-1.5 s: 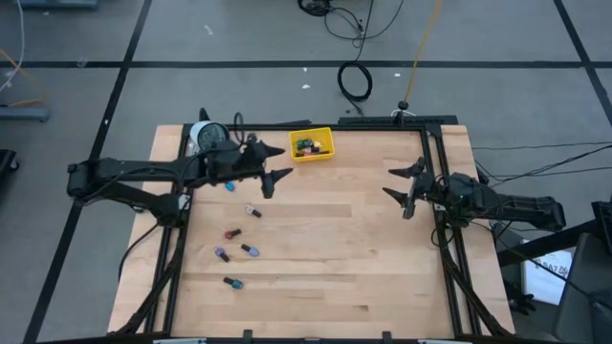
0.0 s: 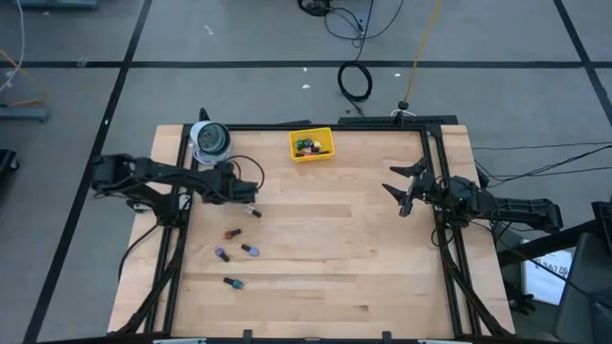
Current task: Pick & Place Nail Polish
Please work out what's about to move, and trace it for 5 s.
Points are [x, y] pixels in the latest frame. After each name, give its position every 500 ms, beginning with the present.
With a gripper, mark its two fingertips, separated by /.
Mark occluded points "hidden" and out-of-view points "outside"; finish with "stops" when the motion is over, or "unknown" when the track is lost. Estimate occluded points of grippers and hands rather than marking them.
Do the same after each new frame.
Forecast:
bright blue nail polish bottle: hidden hidden hidden hidden hidden hidden [246, 199] [245, 199] [247, 201] [264, 220] [281, 239]
robot's left gripper: [216, 179]/[230, 182] [217, 179]/[230, 183] [220, 186]/[233, 191] [227, 192]/[240, 197] [240, 196]/[251, 201] [249, 191]/[258, 198] [245, 192]/[254, 199] [245, 193]/[251, 198] [249, 193]/[251, 195] [284, 184]/[285, 186] [292, 236]/[291, 238]

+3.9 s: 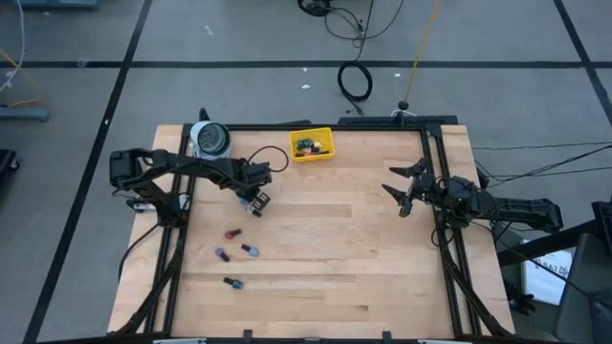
bright blue nail polish bottle: [245, 199] [262, 218] [278, 236] [276, 255] [277, 256] [294, 211] [308, 171] [313, 141] hidden hidden hidden
robot's left gripper: [248, 194]/[250, 196] [279, 183]/[280, 185] [294, 230]/[293, 233] [273, 265]/[271, 268] [273, 267]/[270, 269] [299, 204]/[300, 206] [313, 172]/[314, 174] [313, 134]/[314, 135] [315, 135]/[316, 137] [315, 139]/[316, 141] [314, 138]/[318, 143]

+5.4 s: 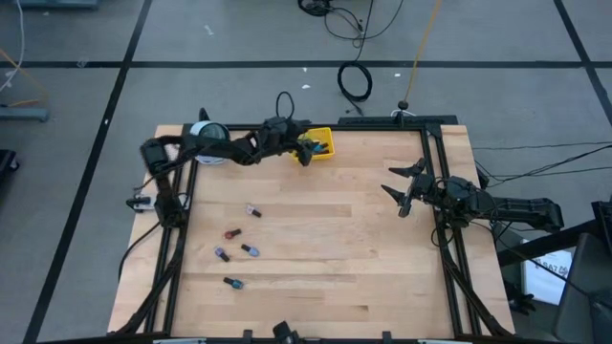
robot's left gripper: [311, 130]/[320, 143] [271, 174]/[277, 190] [254, 201]/[263, 215] [245, 210]/[258, 218] [247, 212]/[259, 219] [248, 209]/[259, 215] [247, 215]/[258, 221] [247, 197]/[256, 206] [266, 185]/[272, 196] [254, 182]/[262, 192] [247, 173]/[255, 184]

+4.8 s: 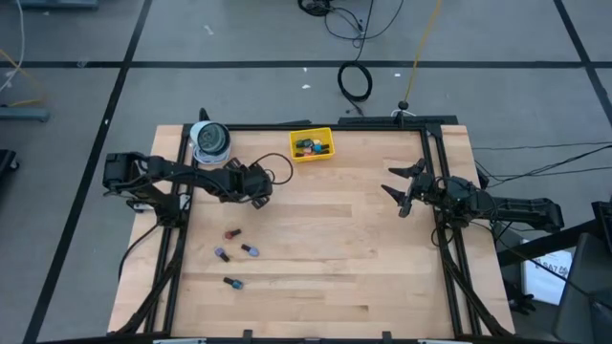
pale silver nail polish bottle: hidden hidden [272, 212] [283, 217] hidden hidden hidden hidden hidden [316, 176] [308, 140]
robot's left gripper: [251, 172]/[259, 183] [243, 181]/[252, 191] [243, 192]/[253, 200] [275, 213]/[282, 223] [281, 215]/[289, 226] [287, 212]/[293, 223] [282, 212]/[288, 221] [286, 212]/[287, 214] [303, 192]/[304, 194] [318, 176]/[319, 179] [309, 136]/[310, 138]

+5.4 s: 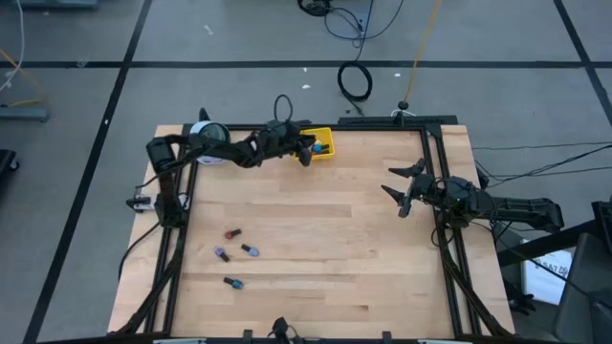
robot's left gripper: [314, 138]/[315, 139] [316, 134]/[318, 135] [308, 132]/[314, 137] [296, 135]/[305, 146] [252, 191]/[261, 202] [233, 219]/[241, 231] [233, 221]/[238, 235] [231, 222]/[236, 236] [232, 225]/[237, 239] [235, 231]/[236, 237] [241, 226]/[242, 228]

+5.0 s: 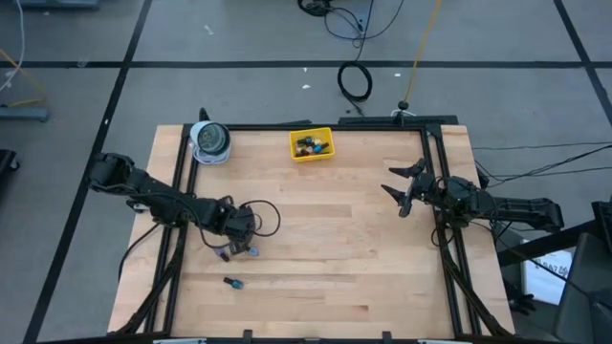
red nail polish bottle: hidden hidden hidden [260, 251] [253, 263] [253, 262] [273, 234] [289, 198] hidden hidden hidden
robot's left gripper: [241, 226]/[242, 228] [251, 208]/[252, 210] [275, 208]/[276, 211] [267, 248]/[265, 251] [257, 261]/[254, 264] [257, 261]/[255, 264] [273, 243]/[272, 246] [292, 196]/[293, 198] [301, 160]/[302, 161] [313, 141]/[315, 143] [313, 136]/[315, 138]

